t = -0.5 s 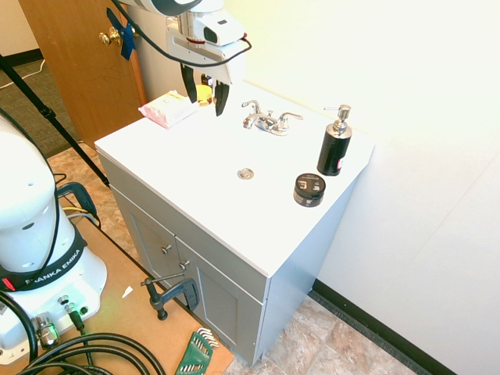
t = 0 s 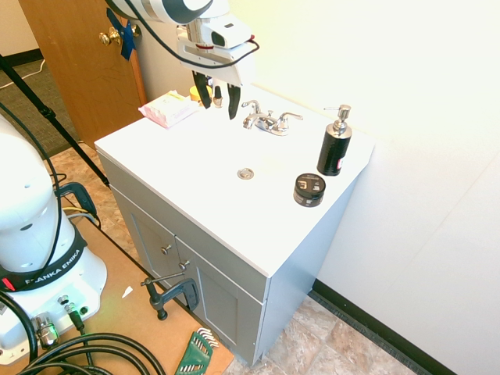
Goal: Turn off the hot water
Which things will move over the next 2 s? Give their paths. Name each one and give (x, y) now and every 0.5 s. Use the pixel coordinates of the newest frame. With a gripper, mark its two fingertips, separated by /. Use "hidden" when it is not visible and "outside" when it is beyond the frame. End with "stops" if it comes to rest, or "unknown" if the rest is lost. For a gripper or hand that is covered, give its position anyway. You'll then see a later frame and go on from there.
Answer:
gripper: (231, 115)/(208, 104) (258, 106)/(237, 101) (267, 105)/(247, 102) (268, 104)/(249, 102) (262, 101)/(243, 98)

